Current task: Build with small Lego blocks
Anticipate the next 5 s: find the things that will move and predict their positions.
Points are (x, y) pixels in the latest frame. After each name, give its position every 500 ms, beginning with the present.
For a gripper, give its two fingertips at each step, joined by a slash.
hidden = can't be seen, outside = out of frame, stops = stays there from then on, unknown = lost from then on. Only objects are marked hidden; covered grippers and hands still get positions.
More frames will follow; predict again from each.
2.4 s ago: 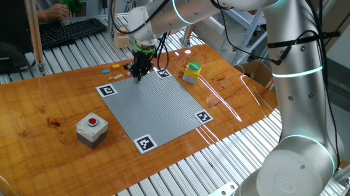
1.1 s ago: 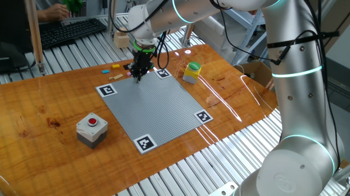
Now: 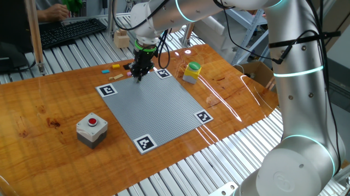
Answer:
gripper: (136, 81)/(138, 81) (134, 82)/(140, 80) (135, 80)/(140, 79) (137, 79)/(137, 79) (137, 80)/(137, 80) (137, 80)/(137, 80) (137, 78)/(138, 78) (130, 75)/(134, 75) (127, 73)/(127, 73) (122, 74)/(122, 74) (115, 74)/(118, 76)

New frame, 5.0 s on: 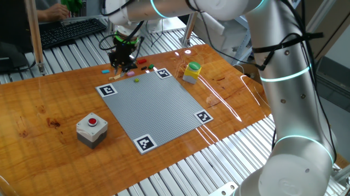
gripper: (115, 74)/(118, 76) (112, 74)/(115, 76) (109, 73)/(112, 75) (109, 74)/(111, 77) (109, 75)/(111, 77) (109, 76)/(112, 79) (110, 77)/(113, 79) (111, 78)/(112, 78) (111, 76)/(112, 77) (112, 75)/(113, 75) (115, 77)/(116, 77)

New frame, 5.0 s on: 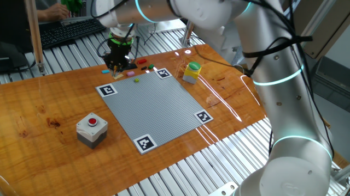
small tan Lego brick: (114, 77) (121, 80) (129, 82) (135, 85) stops
gripper: (113, 76)/(115, 76) (118, 78)/(119, 78) (125, 81)/(127, 80) (133, 85)/(134, 84) (136, 85)/(137, 85) stops

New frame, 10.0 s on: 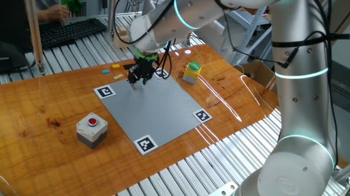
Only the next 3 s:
gripper: (131, 87)/(144, 83) (131, 87)/(144, 84) (131, 87)/(144, 84) (131, 87)/(144, 84) (136, 79)/(143, 78) (139, 73)/(139, 73) (137, 75)/(137, 75)

